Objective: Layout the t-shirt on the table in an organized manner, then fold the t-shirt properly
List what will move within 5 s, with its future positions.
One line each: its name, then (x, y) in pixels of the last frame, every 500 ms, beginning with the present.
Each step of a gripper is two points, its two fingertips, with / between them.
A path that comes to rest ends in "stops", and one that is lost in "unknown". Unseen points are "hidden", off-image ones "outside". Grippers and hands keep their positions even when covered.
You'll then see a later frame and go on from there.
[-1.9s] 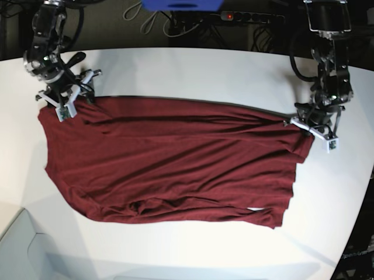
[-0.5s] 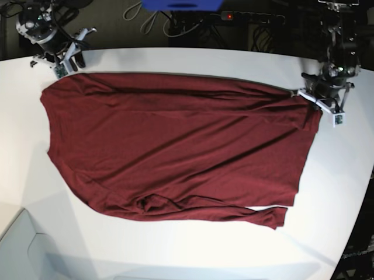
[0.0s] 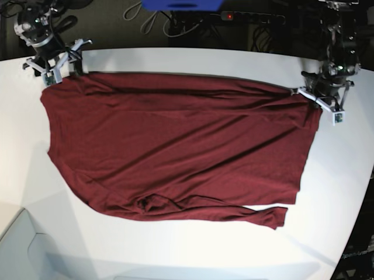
dark red long-sleeved t-shirt: (175, 142) (175, 142) (174, 140) (173, 137) (172, 132) stops
robot's left gripper: (312, 107)/(310, 108) (313, 110)/(311, 110) (313, 113)/(311, 113) (313, 104)/(311, 105) (310, 93)/(308, 93) (311, 94)/(309, 94) (319, 93)/(305, 93) (329, 97)/(304, 98) (348, 123)/(322, 128) (333, 178)/(310, 187) (312, 189)/(288, 192)
robot's right gripper: (81, 76)/(63, 82) (83, 80)/(65, 85) (73, 81)/(71, 82) (66, 70)/(64, 71) (62, 64)/(60, 64) (65, 64)/(63, 65) (70, 65)/(54, 69) (62, 65)/(45, 69) (48, 99)/(31, 102) (56, 157)/(39, 160) (64, 161)/(47, 165)

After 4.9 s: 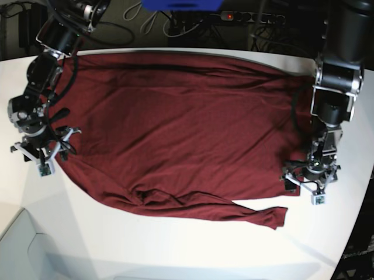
dark red long-sleeved t-shirt: (173, 130) (173, 130) (173, 130) (173, 130) (173, 130) (173, 130) (173, 130) (173, 130) (174, 130) (174, 126) (175, 120)
robot's left gripper: (315, 189)/(291, 193) (297, 192)/(273, 192) (294, 189)/(287, 189) (291, 188)/(290, 188) (290, 193)/(290, 193) (294, 197)/(294, 197) (293, 197)/(293, 197) (293, 197)/(293, 197) (284, 203)/(284, 203) (296, 197)/(296, 197) (295, 190)/(295, 190)
robot's right gripper: (63, 161)/(47, 164) (78, 167)/(61, 172) (99, 201)/(85, 203) (92, 201)/(76, 201) (92, 195)/(75, 196) (92, 195)/(74, 196) (90, 190)/(72, 190) (78, 188)/(76, 188) (75, 184)/(73, 184) (77, 172)/(75, 172) (64, 160)/(63, 160)

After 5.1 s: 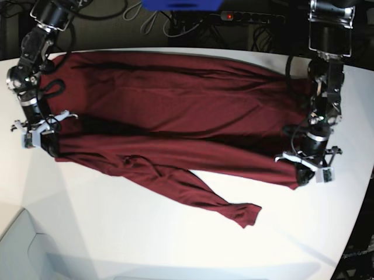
dark red long-sleeved t-shirt: (175, 119) (173, 115) (171, 112) (170, 109) stops
robot's left gripper: (298, 187)/(298, 187) (304, 167)/(303, 167) (315, 144)/(314, 144) (318, 136)/(317, 136) (321, 128)/(321, 128) (320, 113)/(320, 113) (315, 108)/(305, 109) (331, 112)/(315, 114) (330, 112)/(315, 114) (330, 120)/(314, 122) (328, 120)/(313, 122)
robot's right gripper: (58, 157)/(57, 157) (57, 135)/(55, 135) (59, 123)/(58, 123) (59, 119)/(58, 119) (59, 109)/(58, 109) (62, 102)/(61, 102) (78, 93)/(67, 95) (58, 109)/(42, 111) (96, 168)/(80, 172) (150, 180)/(132, 189) (159, 180)/(142, 185)

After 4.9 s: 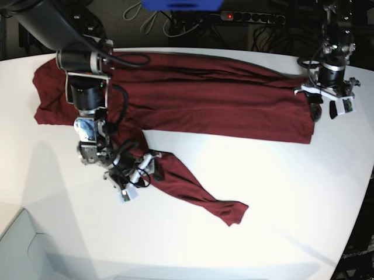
dark red long-sleeved t-shirt: (169, 108) (169, 108) (170, 105) (173, 101) stops
robot's left gripper: (328, 119)/(313, 122) (328, 119)/(313, 121) (330, 121)/(314, 123) (338, 122)/(322, 124) (351, 129)/(336, 132) (352, 130)/(336, 134) (347, 139)/(322, 144) (255, 187)/(227, 181) (227, 190)/(201, 185) (218, 181)/(194, 172) (218, 179)/(200, 172)
robot's right gripper: (160, 178)/(144, 184) (153, 181)/(148, 182) (149, 177)/(148, 178) (212, 145)/(211, 146) (251, 103)/(250, 104) (247, 95)/(246, 96) (232, 97)/(224, 107) (160, 97)/(151, 104) (146, 101)/(136, 107) (146, 101)/(136, 108) (143, 106)/(133, 113)

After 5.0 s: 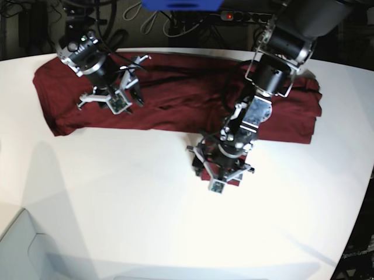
dark red long-sleeved t-shirt: (176, 101) (175, 99) (175, 98) (173, 96) (172, 96) (172, 96) (172, 96) (172, 96) (172, 96) (173, 96) (185, 97)
robot's left gripper: (218, 179)/(200, 172) (215, 176)/(214, 176) (280, 179)/(278, 179) (311, 148)/(310, 149) (317, 130)/(315, 130) (313, 123)/(309, 124) (331, 123)/(309, 134) (326, 117)/(301, 123) (320, 113)/(296, 116) (306, 117)/(295, 117) (312, 119)/(308, 119)
robot's right gripper: (143, 106)/(133, 113) (141, 108)/(131, 115) (138, 115)/(128, 122) (118, 125)/(108, 131) (118, 120)/(108, 126) (109, 121)/(98, 127) (103, 119)/(93, 123) stops

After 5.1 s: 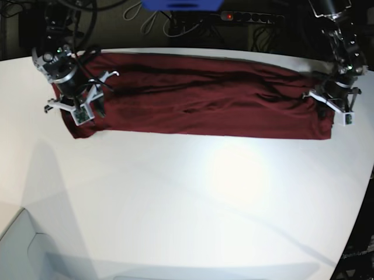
dark red long-sleeved t-shirt: (188, 97) (209, 100) (195, 98) (188, 97) (185, 97) (183, 97) (181, 97) (180, 97) (179, 96) (177, 96) (169, 92)
robot's left gripper: (321, 117)/(317, 117) (337, 137)/(332, 137) (276, 116)/(271, 115) (250, 127)/(245, 125) (229, 123)/(224, 121) (223, 121)/(218, 118) (210, 115)/(205, 112) (220, 122)/(195, 108) (226, 134)/(194, 121) (214, 118)/(184, 104) (167, 118)/(140, 96)
robot's right gripper: (104, 117)/(94, 122) (104, 115)/(94, 120) (104, 114)/(94, 119) (104, 110)/(94, 115) (104, 111)/(94, 116) (104, 111)/(94, 116) (104, 111)/(94, 116) (103, 124)/(88, 131) (102, 135)/(80, 146) (101, 135)/(79, 146) (97, 136)/(75, 146)

